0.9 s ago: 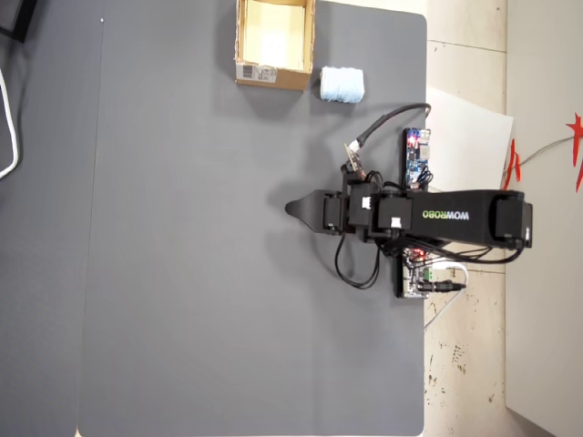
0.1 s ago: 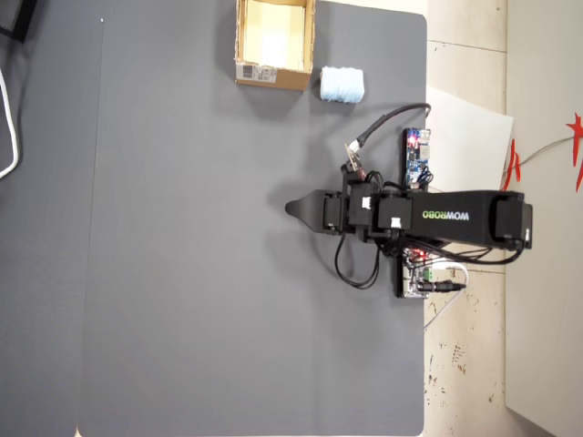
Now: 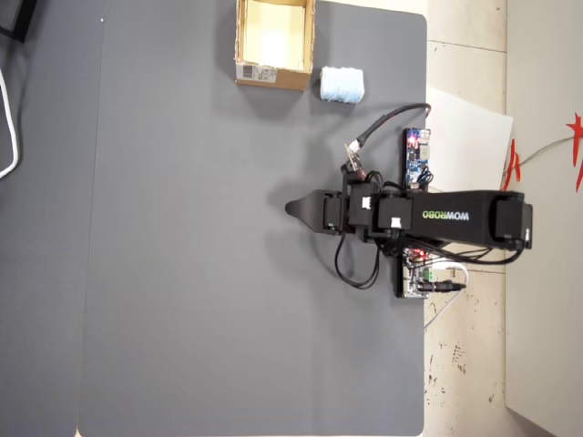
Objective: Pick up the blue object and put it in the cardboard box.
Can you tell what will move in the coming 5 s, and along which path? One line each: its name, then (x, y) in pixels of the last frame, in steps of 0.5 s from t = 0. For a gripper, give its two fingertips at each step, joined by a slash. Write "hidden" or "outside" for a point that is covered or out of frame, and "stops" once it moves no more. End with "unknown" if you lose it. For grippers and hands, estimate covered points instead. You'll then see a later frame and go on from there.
black robot gripper: (286, 208)/(291, 210) (286, 208)/(291, 210) (286, 208)/(291, 210) (286, 206)/(291, 209) (286, 191)/(296, 200) (289, 146)/(294, 169) (305, 87)/(306, 124) (316, 76)/(316, 114) (326, 68)/(326, 107) (335, 60)/(335, 97) (334, 57)/(334, 86)

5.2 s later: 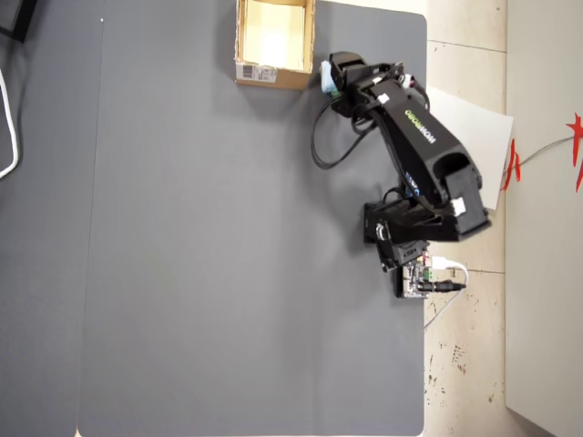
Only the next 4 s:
light blue spool of twine: (343, 76) (343, 55) (326, 37) (293, 44) (266, 49) stops
black robot gripper: (333, 59)/(333, 86) (333, 37)/(333, 67) (313, 20)/(315, 54) (291, 25)/(295, 61) (269, 48)/(276, 83) (262, 132)/(272, 150) (275, 186)/(282, 191) (284, 198)/(290, 200) (284, 198)/(290, 201)

